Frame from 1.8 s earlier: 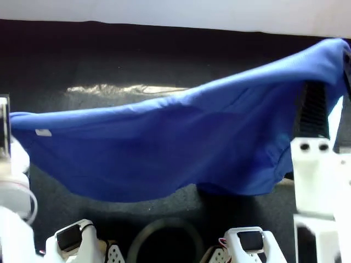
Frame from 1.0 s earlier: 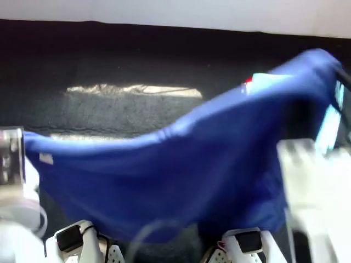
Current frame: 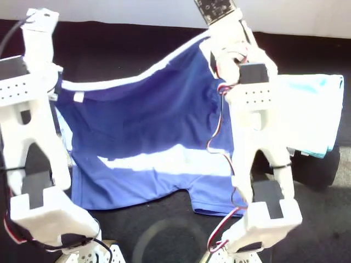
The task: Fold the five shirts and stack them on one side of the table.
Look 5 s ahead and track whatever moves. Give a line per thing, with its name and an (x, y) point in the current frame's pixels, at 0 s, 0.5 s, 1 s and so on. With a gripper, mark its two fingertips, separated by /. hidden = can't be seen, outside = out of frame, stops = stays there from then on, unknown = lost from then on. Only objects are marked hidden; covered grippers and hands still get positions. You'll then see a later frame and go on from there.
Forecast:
blue T-shirt with white print: (154, 139) (157, 146) (159, 147) (160, 147) (159, 151) (159, 156) (159, 158) stops
left gripper: (56, 90)/(54, 95) (69, 107)/(66, 111) (82, 127)/(79, 129) (78, 130)/(74, 132) (73, 150)/(70, 152) (77, 179)/(73, 181) (80, 197)/(77, 199) (81, 201)/(77, 202) (80, 202)/(74, 202) (80, 199)/(67, 198) (79, 190)/(58, 191)
right gripper: (217, 58)/(223, 55) (215, 92)/(221, 91) (217, 106)/(223, 104) (224, 108)/(229, 106) (232, 138)/(237, 136) (238, 164)/(244, 162) (240, 181)/(245, 179) (239, 191)/(245, 190) (238, 197)/(247, 195) (237, 195)/(252, 191) (235, 187)/(254, 182)

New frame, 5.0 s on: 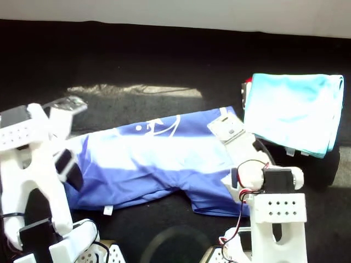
left gripper: (79, 190)/(58, 191) (71, 153)/(55, 155) (77, 153)/(61, 151) (75, 139)/(64, 139) (69, 130)/(59, 132) (66, 137)/(54, 139) (79, 173)/(69, 174) (85, 185)/(77, 185) stops
right gripper: (235, 187)/(254, 182) (223, 155)/(243, 147) (206, 138)/(226, 133) (218, 131)/(229, 128) (227, 129)/(236, 128) (231, 142)/(242, 141) (217, 187)/(228, 181) (207, 211)/(218, 200) (209, 209)/(221, 195) (209, 209)/(221, 194) (205, 216)/(215, 203)

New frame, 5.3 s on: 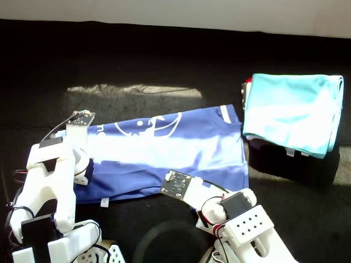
blue T-shirt with white print: (157, 157) (157, 157) (157, 157) (154, 155) (149, 152) stops
left gripper: (85, 185)/(77, 185) (85, 185)/(77, 185) (85, 185)/(77, 185) (85, 185)/(77, 185) (85, 185)/(77, 185) (85, 185)/(77, 185) (85, 185)/(77, 185) (85, 185)/(77, 185) (85, 185)/(77, 185) (85, 185)/(77, 185) (77, 175)/(68, 176)
right gripper: (206, 216)/(213, 206) (207, 216)/(211, 209) (208, 210)/(212, 205) (209, 183)/(212, 179) (204, 147)/(208, 143) (212, 127)/(221, 122) (194, 155)/(205, 148) (186, 157)/(197, 150) (183, 150)/(191, 144) (184, 139)/(193, 134) (209, 136)/(218, 133)

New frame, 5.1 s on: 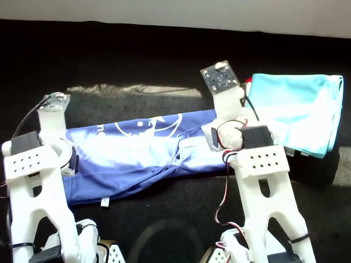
blue T-shirt with white print: (148, 152) (148, 152) (148, 152) (146, 152) (126, 154) (103, 158) (114, 156) (132, 154) (149, 151) (151, 155) (151, 156)
left gripper: (75, 173)/(66, 174) (76, 170)/(57, 175) (82, 167)/(61, 175) (82, 164)/(67, 169) (46, 166)/(41, 168) (24, 160)/(21, 162) (71, 151)/(67, 153) (125, 148)/(120, 149) (178, 146)/(173, 145) (166, 126)/(157, 124) (166, 141)/(154, 142)
right gripper: (214, 136)/(224, 133) (223, 142)/(232, 140) (223, 143)/(232, 140) (227, 148)/(236, 146) (238, 161)/(247, 160) (236, 179)/(244, 178) (231, 194)/(238, 192) (233, 191)/(240, 190) (236, 188)/(243, 188) stops

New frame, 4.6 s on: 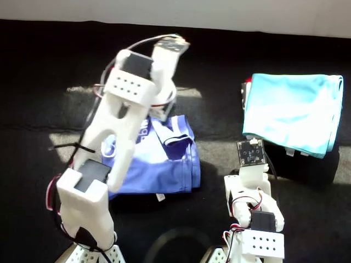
left gripper: (163, 122)/(154, 120) (167, 146)/(155, 147) (177, 134)/(172, 133) (169, 119)/(163, 119) (118, 117)/(110, 118) (109, 120)/(101, 121) (114, 135)/(106, 136) (108, 138)/(102, 139) (100, 137)/(94, 137) (94, 144)/(87, 144) (100, 175)/(93, 175)
right gripper: (236, 188)/(243, 188) (236, 188)/(243, 188) (236, 188)/(243, 188) (236, 188)/(243, 188) (236, 188)/(243, 188) (212, 171)/(219, 169) (195, 169)/(202, 166) (188, 170)/(194, 167) (187, 160)/(194, 157) (186, 143)/(193, 140) (175, 127)/(182, 124)

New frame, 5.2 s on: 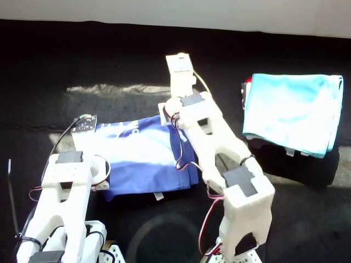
blue T-shirt with white print: (146, 155) (149, 154) (149, 154) (149, 154) (149, 154) (155, 146) (198, 108) (251, 99) (286, 101) (293, 104) (296, 105)
left gripper: (103, 185)/(97, 186) (105, 187)/(99, 188) (96, 176)/(89, 177) (89, 170)/(83, 171) (88, 172)/(82, 173) (86, 172)/(81, 173) (85, 172)/(80, 173) (86, 174)/(81, 176) (88, 179)/(82, 180) stops
right gripper: (170, 126)/(177, 124) (182, 116)/(188, 115) (174, 117)/(184, 115) (168, 131)/(183, 126) (167, 146)/(178, 142) (176, 134)/(183, 131) (205, 94)/(211, 92) (260, 92)/(265, 92) (308, 94)/(313, 96) (320, 98)/(325, 101) (328, 96)/(336, 100)

